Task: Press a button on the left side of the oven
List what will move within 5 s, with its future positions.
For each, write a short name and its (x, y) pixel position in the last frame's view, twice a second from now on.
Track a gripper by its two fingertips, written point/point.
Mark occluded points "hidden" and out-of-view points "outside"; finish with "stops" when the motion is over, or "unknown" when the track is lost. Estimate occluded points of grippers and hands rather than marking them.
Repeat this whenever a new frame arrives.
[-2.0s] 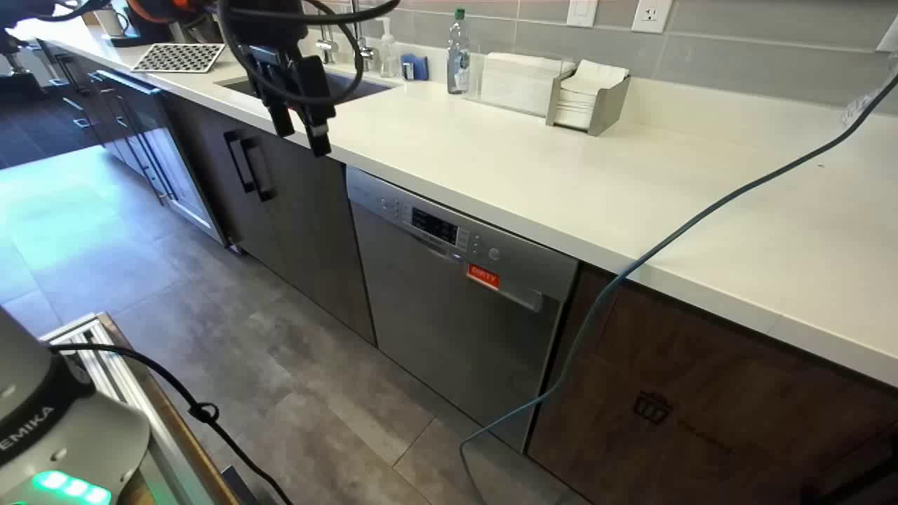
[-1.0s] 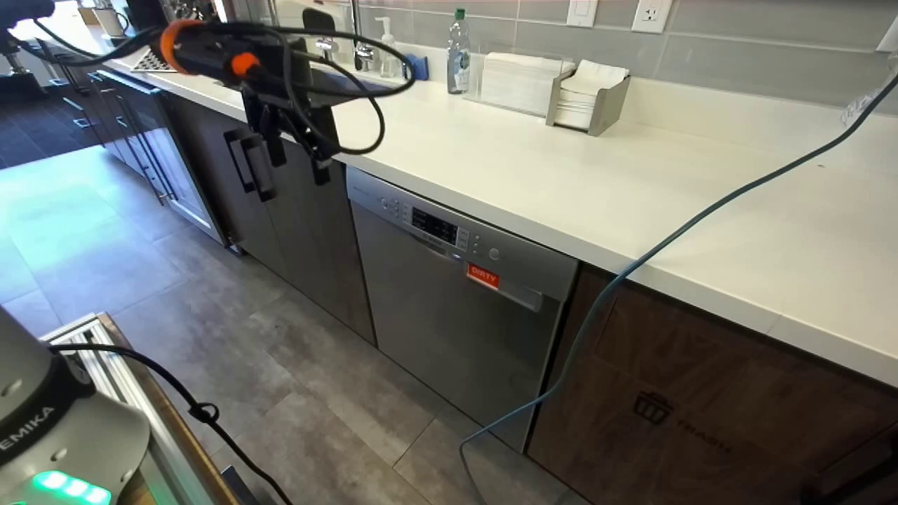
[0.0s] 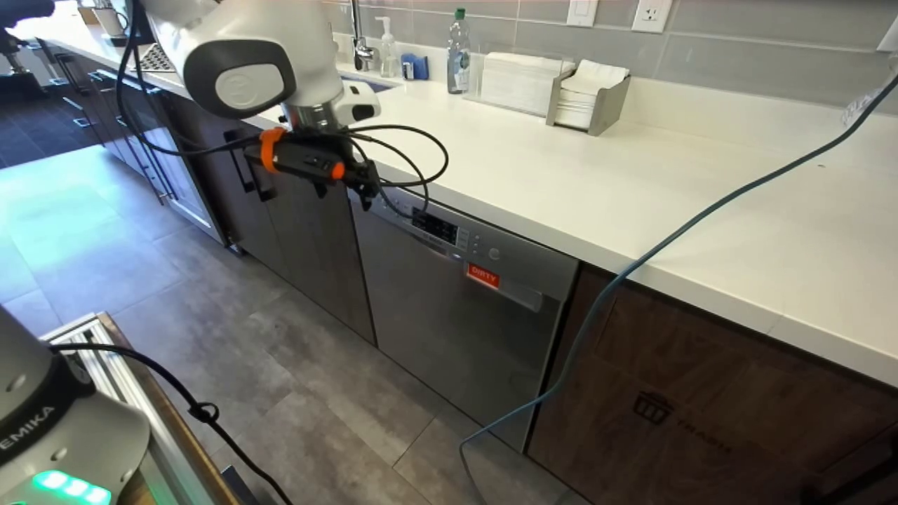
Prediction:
gripper: (368, 207)/(327, 195) (368, 198)/(328, 183) (370, 200)/(330, 185) (374, 210)/(338, 194) (384, 213)/(351, 198) (398, 214)/(367, 199) (398, 227)/(374, 214) (391, 224)/(384, 220) (391, 223)/(391, 222) stops

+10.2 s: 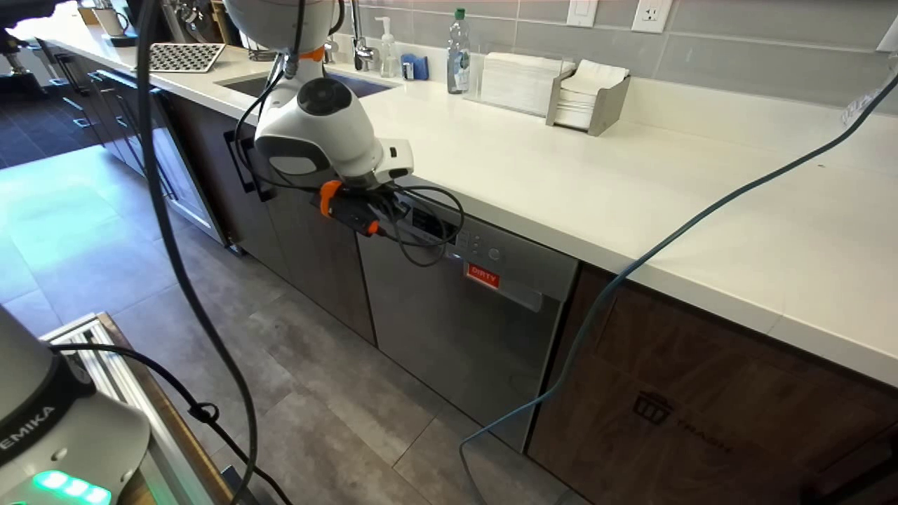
gripper: (397, 219)/(396, 219) (397, 220)/(396, 220) (397, 221)/(396, 221) (397, 221)/(396, 221) (397, 220)/(396, 220) (397, 220)/(396, 220) (397, 220)/(396, 220) (396, 221)/(396, 221) (389, 237)/(389, 237) (380, 245)/(369, 238) (365, 257)/(335, 243)

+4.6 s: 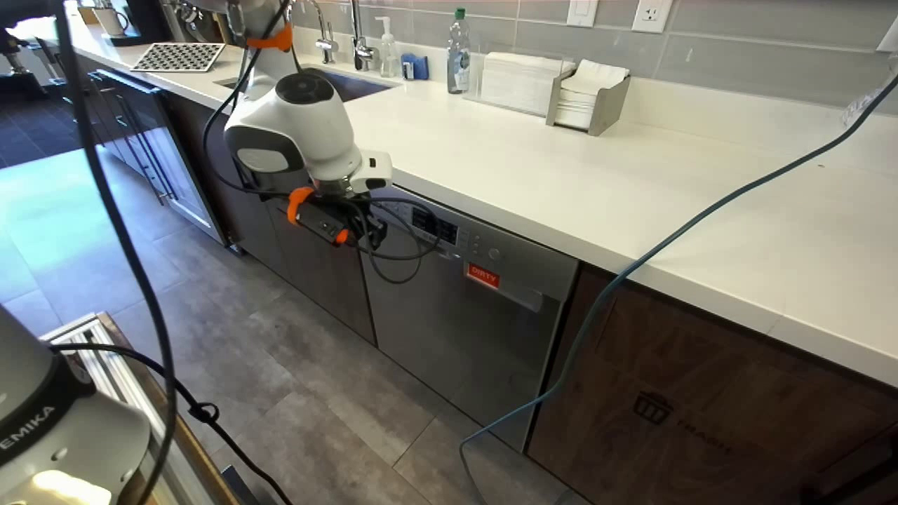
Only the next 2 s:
gripper: (378, 246)/(363, 237) (362, 258)/(329, 242) (356, 242)/(321, 227) (343, 217)/(308, 202) (328, 185)/(293, 170)

